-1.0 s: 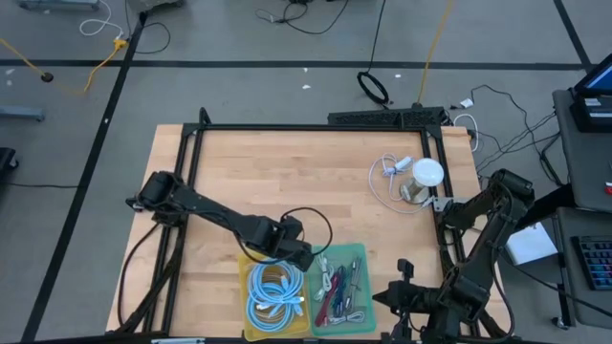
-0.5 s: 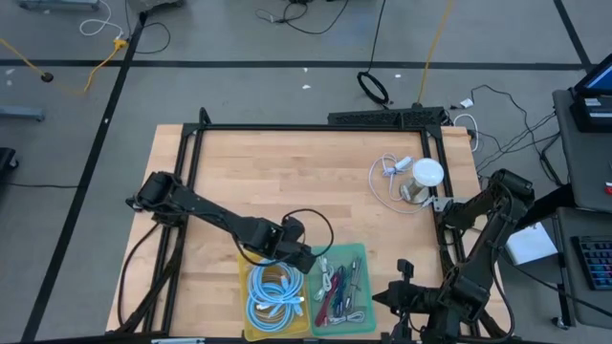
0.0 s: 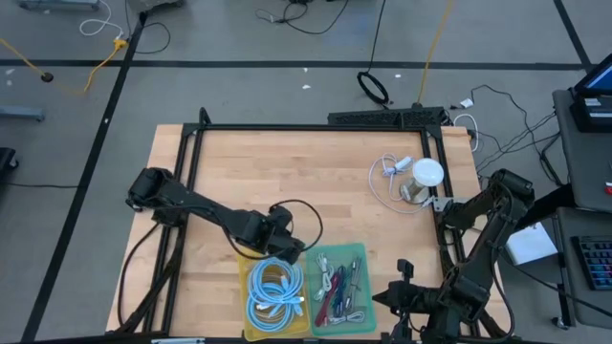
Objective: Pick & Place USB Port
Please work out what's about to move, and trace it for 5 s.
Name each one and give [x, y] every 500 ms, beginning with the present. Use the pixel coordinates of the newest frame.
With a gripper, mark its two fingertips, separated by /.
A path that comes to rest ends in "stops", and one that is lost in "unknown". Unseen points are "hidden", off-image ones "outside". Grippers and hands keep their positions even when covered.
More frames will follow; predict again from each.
robot's left gripper: [286, 232]/[286, 232] [277, 234]/[277, 234] [279, 239]/[279, 239] [286, 248]/[286, 248] [287, 248]/[287, 248] [288, 247]/[288, 247] [278, 212]/[278, 212] [263, 210]/[263, 210] [239, 192]/[239, 192] [237, 189]/[237, 189] [239, 198]/[240, 198]
robot's right gripper: [372, 297]/[372, 297] [372, 297]/[372, 297] [371, 298]/[371, 298] [370, 300]/[370, 300] [370, 300]/[370, 300] [369, 298]/[369, 298] [369, 296]/[369, 296] [361, 251]/[361, 251] [376, 231]/[376, 231] [378, 236]/[378, 236] [380, 235]/[380, 235]

